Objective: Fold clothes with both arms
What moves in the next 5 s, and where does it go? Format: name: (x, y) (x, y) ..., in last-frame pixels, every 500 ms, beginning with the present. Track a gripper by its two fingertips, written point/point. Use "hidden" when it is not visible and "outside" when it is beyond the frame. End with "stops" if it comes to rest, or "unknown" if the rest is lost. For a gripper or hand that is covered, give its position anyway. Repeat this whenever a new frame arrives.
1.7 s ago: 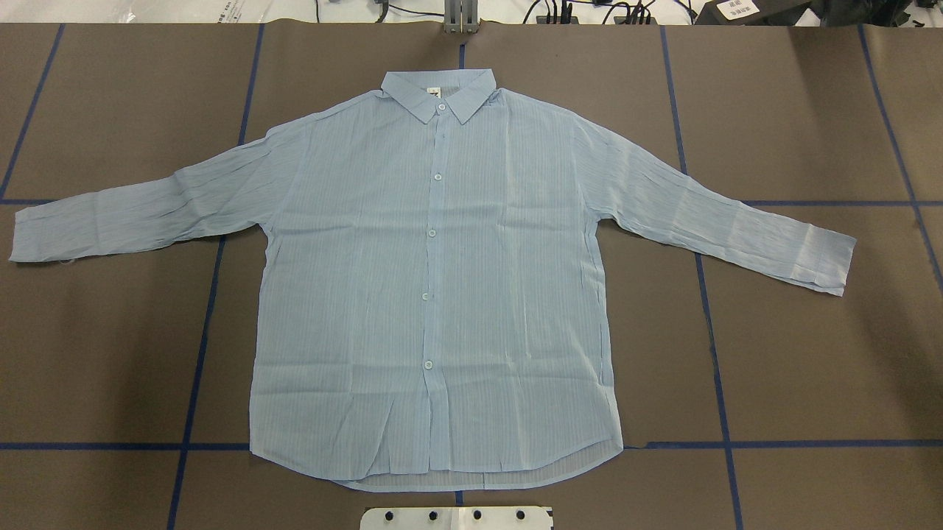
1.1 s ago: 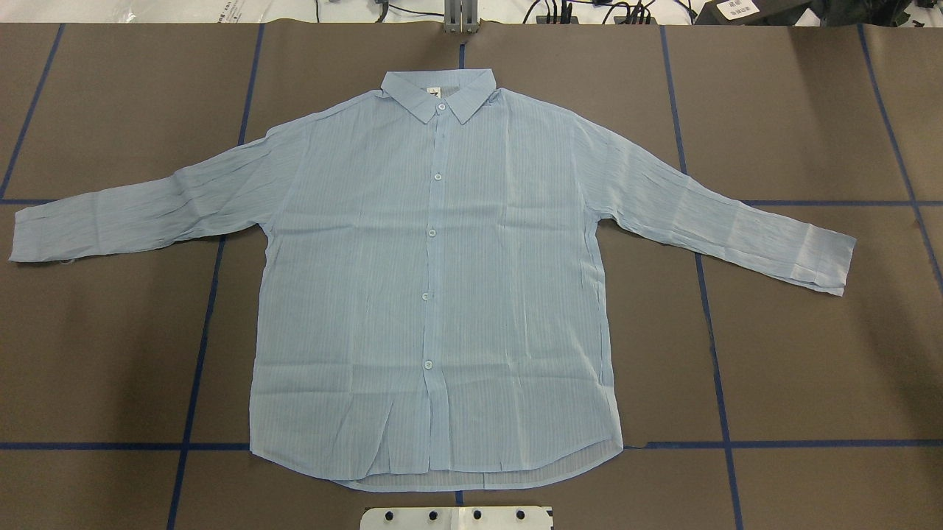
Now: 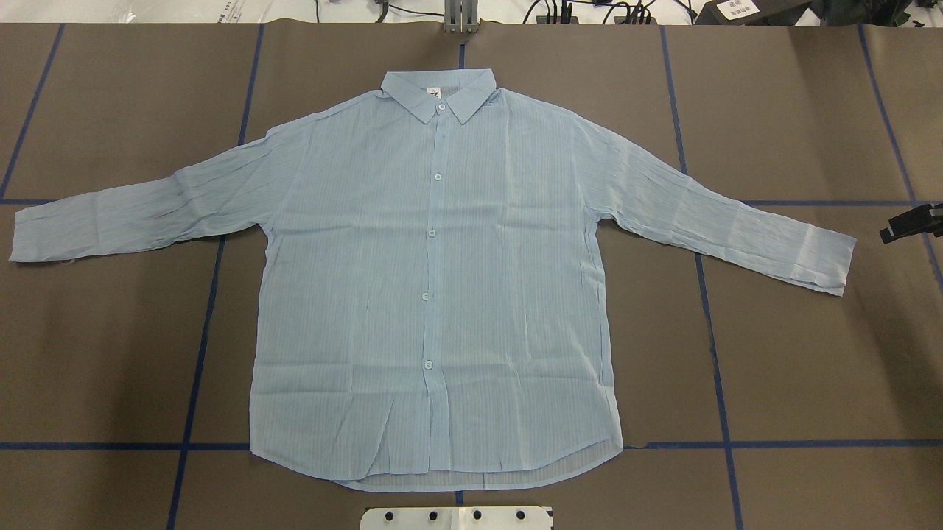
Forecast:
light blue button-up shirt: (432, 278) (432, 278) (432, 278) (432, 278) (432, 278) (431, 278) (428, 278) (418, 279) (409, 280) stops
robot's right gripper: (885, 236)/(933, 230) (859, 238)/(903, 230) (845, 243)/(885, 236) (839, 247)/(874, 241) (842, 243)/(856, 241) (836, 230)/(836, 230) (805, 220)/(805, 220) (661, 214)/(661, 214) (512, 153)/(512, 153) (403, 117)/(403, 117) (360, 134)/(360, 134)

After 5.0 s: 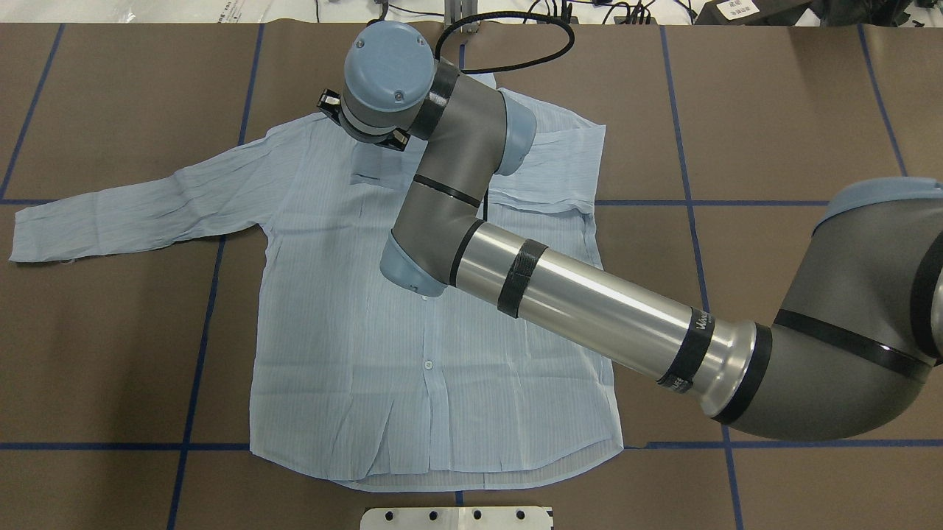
robot's left gripper: outside outside outside outside/(16, 178) outside/(8, 232) outside/(31, 255) outside/(37, 257) outside/(34, 256) (14, 261)/(24, 260) (27, 245)/(27, 245) (123, 163)/(123, 163)
robot's right gripper: (360, 134)/(360, 134) (337, 132)/(369, 147) (317, 116)/(372, 145) (385, 126)/(436, 156) (406, 135)/(456, 164) (414, 138)/(464, 168) (420, 140)/(470, 170) (423, 141)/(472, 171) (424, 142)/(473, 172) (424, 142)/(473, 174) (463, 139)/(509, 170)

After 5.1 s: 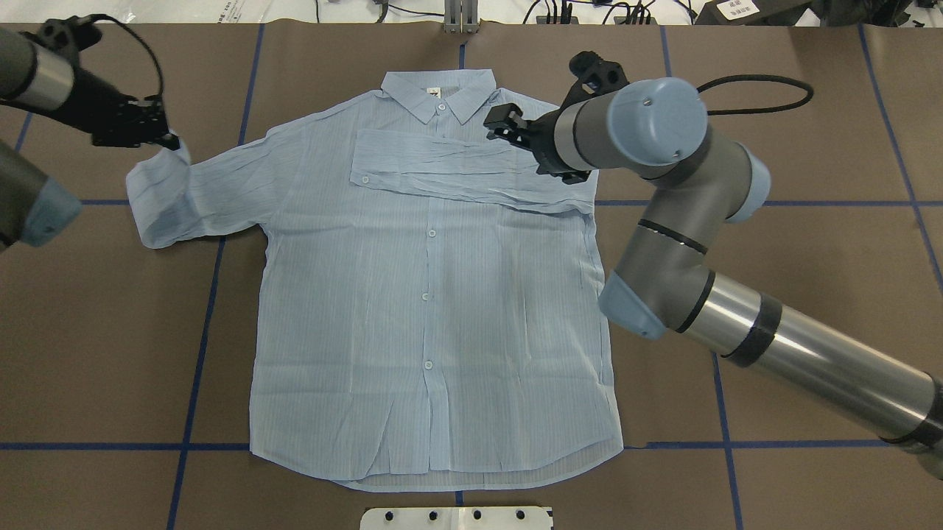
light blue button-up shirt: (420, 283) (433, 287) (436, 288) stops
robot's left gripper: (173, 149)/(173, 149) (379, 153)/(379, 153) (497, 178)/(497, 178) (516, 196)/(522, 193) (491, 209)/(535, 182) (416, 231)/(466, 207) (367, 230)/(416, 214) (353, 231)/(402, 216) (353, 232)/(402, 217) (352, 232)/(402, 217) (334, 239)/(383, 223)
robot's right gripper: (490, 135)/(535, 166) (583, 119)/(627, 149) (611, 125)/(654, 153) (619, 129)/(662, 157) (608, 153)/(652, 180) (560, 252)/(608, 275) (556, 362)/(608, 385) (580, 415)/(632, 438) (588, 425)/(635, 445) (606, 433)/(614, 436) (630, 442)/(631, 442)

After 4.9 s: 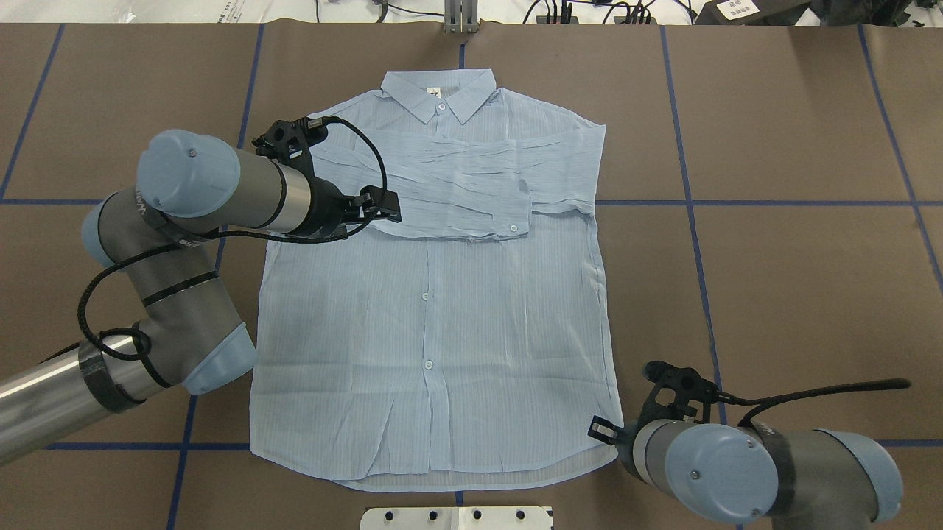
light blue button-up shirt: (438, 289) (446, 295) (449, 297) (449, 297) (449, 297) (449, 297) (449, 289) (446, 260) (444, 230) (442, 210) (442, 200)
robot's left gripper: (347, 233)/(396, 218) (289, 277)/(338, 258) (270, 384)/(322, 359) (263, 456)/(319, 427) (255, 474)/(305, 448) (271, 469)/(288, 459) (274, 466)/(274, 466) (285, 414)/(285, 414) (262, 285)/(262, 285) (244, 205)/(244, 205) (260, 159)/(260, 159)
robot's right gripper: (619, 439)/(619, 439) (644, 452)/(644, 452) (645, 455)/(645, 456) (644, 456)/(645, 456) (644, 456)/(644, 456) (644, 455)/(644, 455) (641, 451)/(642, 451) (641, 394)/(641, 394) (639, 307)/(639, 307) (628, 229)/(628, 229) (618, 176)/(618, 176)

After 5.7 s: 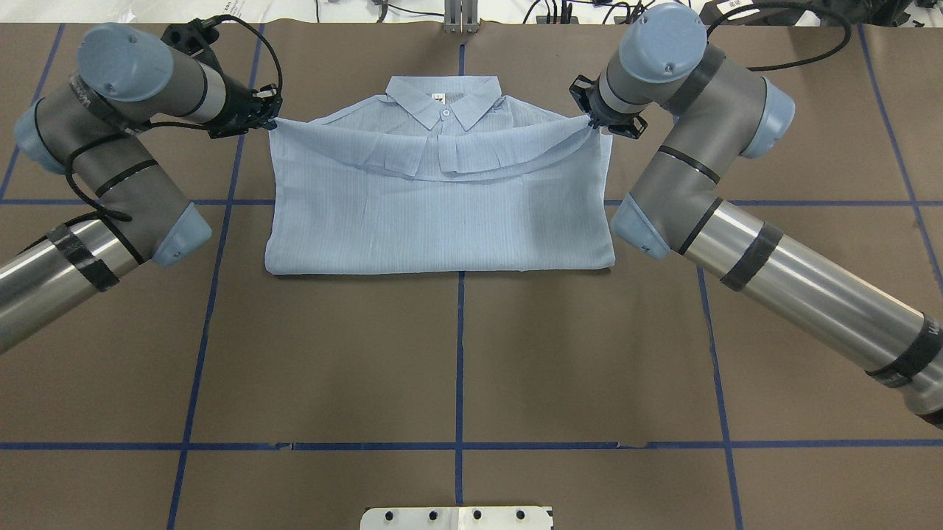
robot's left gripper: (274, 125)/(274, 125) (280, 118)/(280, 118) (284, 119)/(284, 119) (280, 120)/(289, 116) (245, 108)/(283, 92) (233, 113)/(272, 97) stops
robot's right gripper: (595, 123)/(595, 123) (598, 117)/(598, 118) (602, 122)/(602, 122) (597, 123)/(603, 127) (581, 125)/(608, 144) (592, 168)/(636, 197) (596, 216)/(642, 243) (588, 245)/(634, 270) (585, 250)/(625, 271) (601, 255)/(606, 258) (611, 254)/(611, 254)

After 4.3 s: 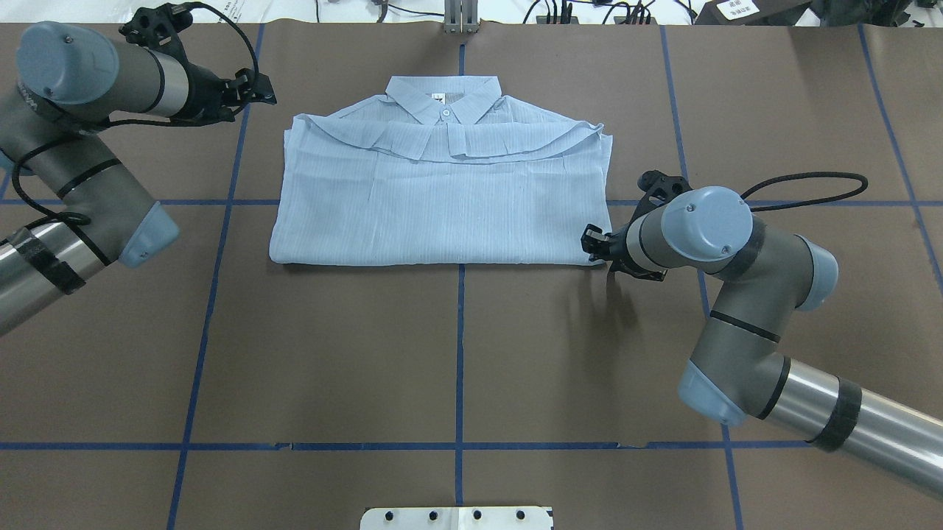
light blue button-up shirt: (443, 181) (442, 181) (477, 229) (516, 289) (544, 354) (548, 362) (548, 362) (548, 362) (548, 362) (550, 361) (527, 348)
robot's left gripper: (235, 116)/(274, 101) (235, 116)/(274, 100) (233, 116)/(272, 99) (237, 147)/(275, 127) (264, 191)/(301, 165) (316, 268)/(351, 237) (343, 329)/(379, 297) (352, 351)/(387, 322) (353, 354)/(386, 327) (363, 333)/(373, 325) (355, 258)/(356, 258)
robot's right gripper: (591, 254)/(615, 266) (604, 249)/(604, 249) (632, 295)/(632, 295) (650, 442)/(650, 442) outside (634, 470)/(684, 507) (649, 303)/(699, 353) (662, 270)/(709, 315) stops

